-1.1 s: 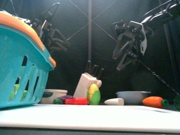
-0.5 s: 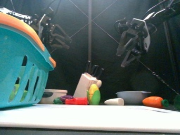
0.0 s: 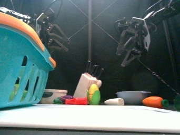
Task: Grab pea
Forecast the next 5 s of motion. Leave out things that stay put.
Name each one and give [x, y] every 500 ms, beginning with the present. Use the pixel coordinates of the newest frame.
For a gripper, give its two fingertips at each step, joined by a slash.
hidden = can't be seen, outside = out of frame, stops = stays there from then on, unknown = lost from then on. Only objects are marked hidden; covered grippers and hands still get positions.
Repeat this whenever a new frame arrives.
robot's left gripper: [64, 46]/[65, 38] [66, 41]/[66, 31] [66, 41]/[67, 31] [67, 40]/[68, 31] [69, 42]/[72, 34] [70, 44]/[74, 35] [70, 48]/[74, 43] [68, 52]/[70, 48] [59, 45]/[61, 40] [58, 46]/[60, 41] [57, 47]/[60, 42]
robot's right gripper: [119, 50]/[124, 61] [122, 54]/[126, 64] [124, 58]/[129, 67] [126, 62]/[130, 70] [125, 67]/[131, 72] [130, 74]/[135, 75] [130, 72]/[138, 73] [131, 72]/[134, 73] [131, 82]/[130, 81] [131, 89]/[128, 87] [132, 97]/[128, 93]

